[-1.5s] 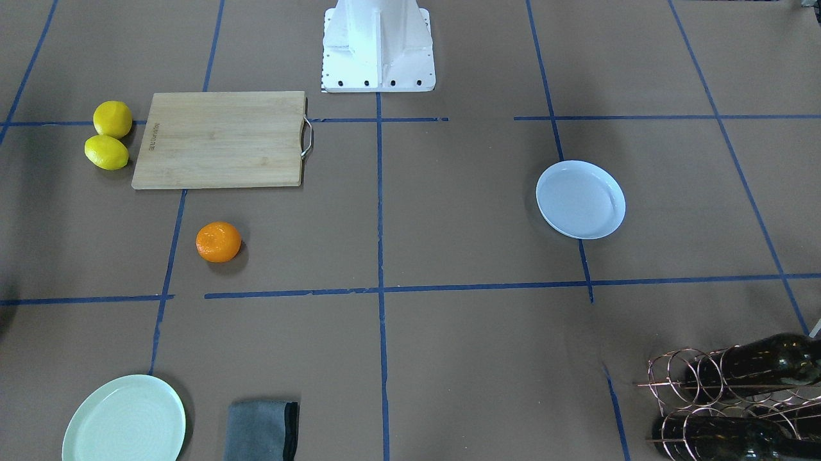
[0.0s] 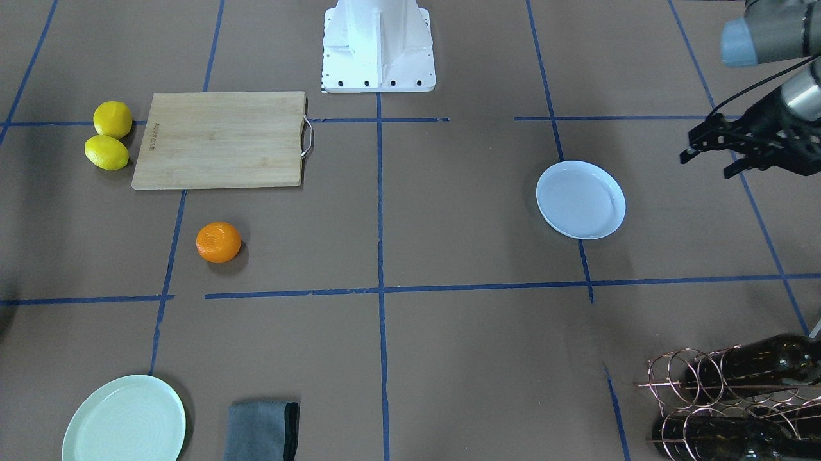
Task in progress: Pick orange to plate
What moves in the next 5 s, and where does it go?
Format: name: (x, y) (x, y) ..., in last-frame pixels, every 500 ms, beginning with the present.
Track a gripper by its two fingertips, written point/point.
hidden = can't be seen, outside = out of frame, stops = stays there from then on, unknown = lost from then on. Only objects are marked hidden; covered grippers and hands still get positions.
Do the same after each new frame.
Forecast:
pale blue plate: (580, 200) (580, 200) (580, 200) (572, 197) (557, 193) (516, 195) (432, 206) (385, 213) (379, 217) (373, 220) (373, 220)
robot's left gripper: (720, 174)/(679, 160) (648, 185)/(612, 180) (646, 193)/(614, 192) (636, 200)/(608, 199) (614, 200)/(611, 199) (569, 189)/(568, 189) (463, 195)/(462, 195) (421, 208)/(420, 208) (429, 207)/(413, 208) (469, 190)/(433, 189) (473, 189)/(437, 188)
robot's right gripper: outside outside outside outside outside outside outside outside (26, 172)/outside (184, 191)/(137, 202) (241, 225)/(194, 233)

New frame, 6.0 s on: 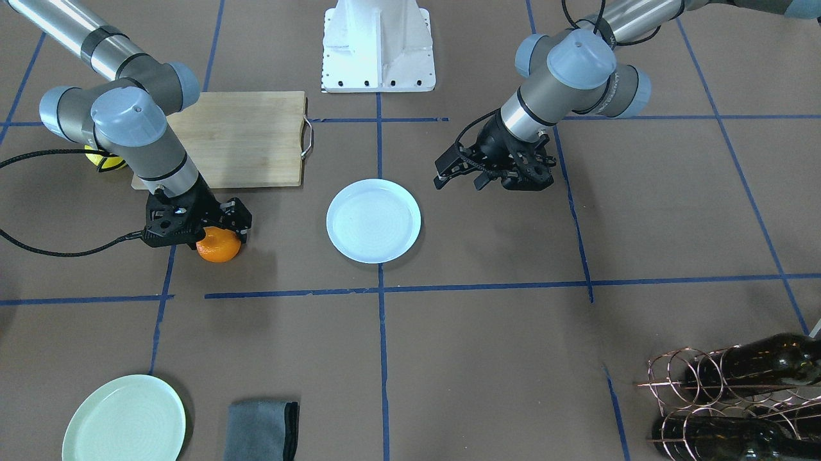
orange: (218, 242) (222, 240) (266, 226) (332, 204) (367, 208) stops
robot's left gripper: (475, 186)/(438, 184) (482, 177)/(446, 175) (495, 167)/(459, 164) (520, 155)/(485, 152) (522, 155)/(487, 152) (521, 157)/(486, 153) (521, 157)/(486, 153) (549, 158)/(513, 151) (657, 160)/(617, 146) (770, 156)/(723, 138) outside
robot's right gripper: (244, 244)/(197, 250) (243, 245)/(203, 251) (283, 229)/(243, 235) (374, 202)/(336, 206) (394, 215)/(357, 218) (394, 217)/(358, 219) (399, 214)/(356, 217) (373, 203)/(327, 207) (229, 197)/(180, 203) (25, 203)/outside outside

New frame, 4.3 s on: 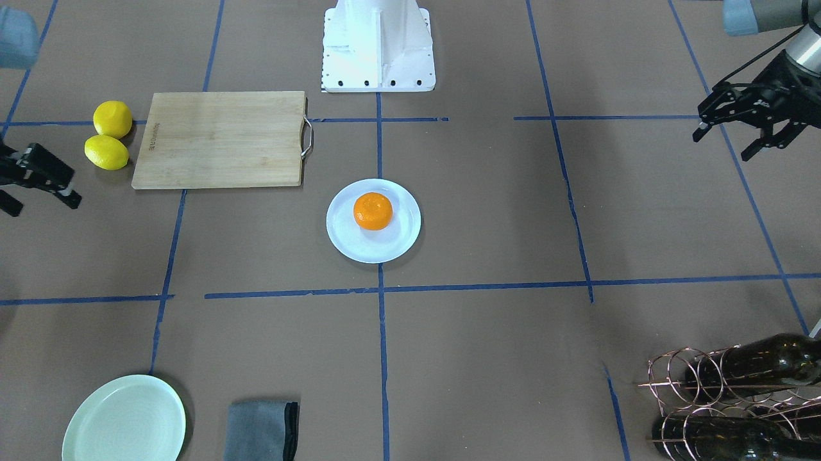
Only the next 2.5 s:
robot's left gripper: (737, 158)/(692, 141) outside/(804, 126) outside outside outside outside
robot's right gripper: (81, 206)/(24, 214) outside outside outside outside outside

